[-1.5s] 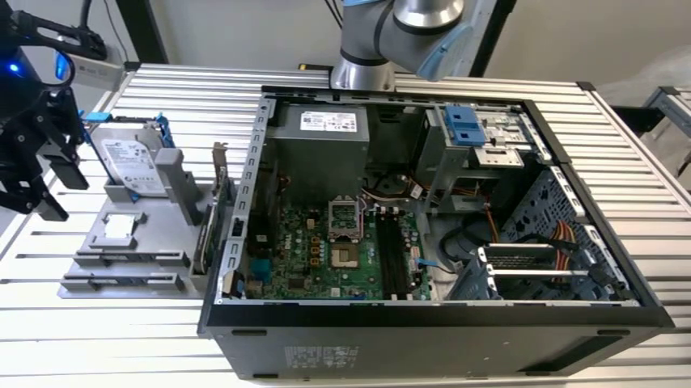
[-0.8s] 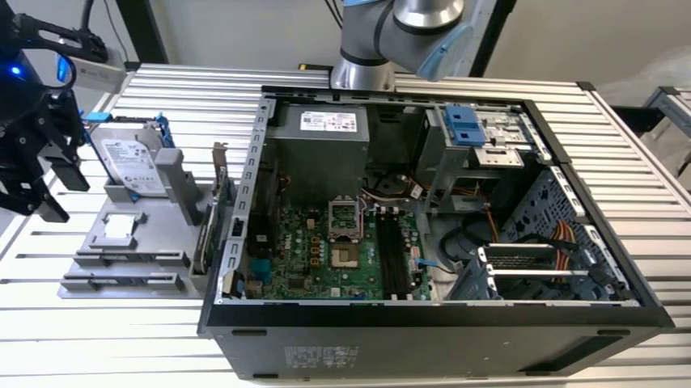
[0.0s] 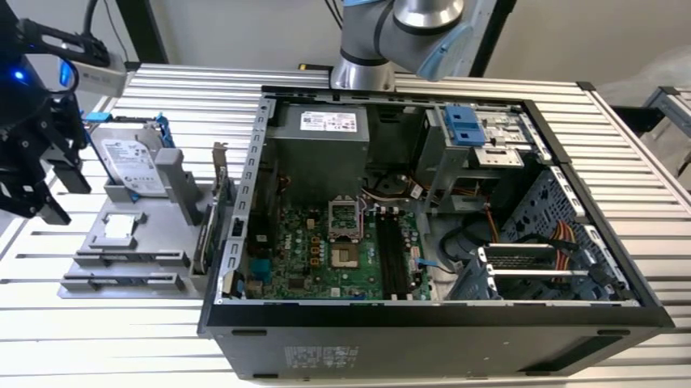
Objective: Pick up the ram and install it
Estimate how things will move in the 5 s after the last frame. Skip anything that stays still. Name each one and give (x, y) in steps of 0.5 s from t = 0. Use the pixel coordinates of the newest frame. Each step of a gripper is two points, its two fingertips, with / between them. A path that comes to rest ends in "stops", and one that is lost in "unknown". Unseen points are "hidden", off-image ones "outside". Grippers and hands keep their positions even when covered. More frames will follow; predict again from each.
gripper: (86, 167)/(43, 232) (86, 169)/(44, 233) (87, 170)/(45, 234) (88, 172)/(46, 236) (89, 173)/(47, 237) (90, 175)/(48, 239) (91, 177)/(49, 240) (91, 178)/(50, 242) stops

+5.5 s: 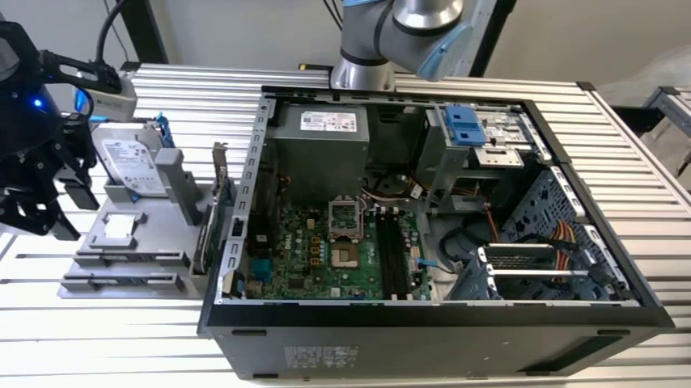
gripper: (94, 185)/(53, 248) (94, 186)/(54, 249) (95, 186)/(54, 249) (95, 187)/(54, 250) (96, 188)/(55, 251) (96, 189)/(56, 252) (97, 191)/(56, 253) (98, 192)/(57, 255) (99, 194)/(59, 256) stops

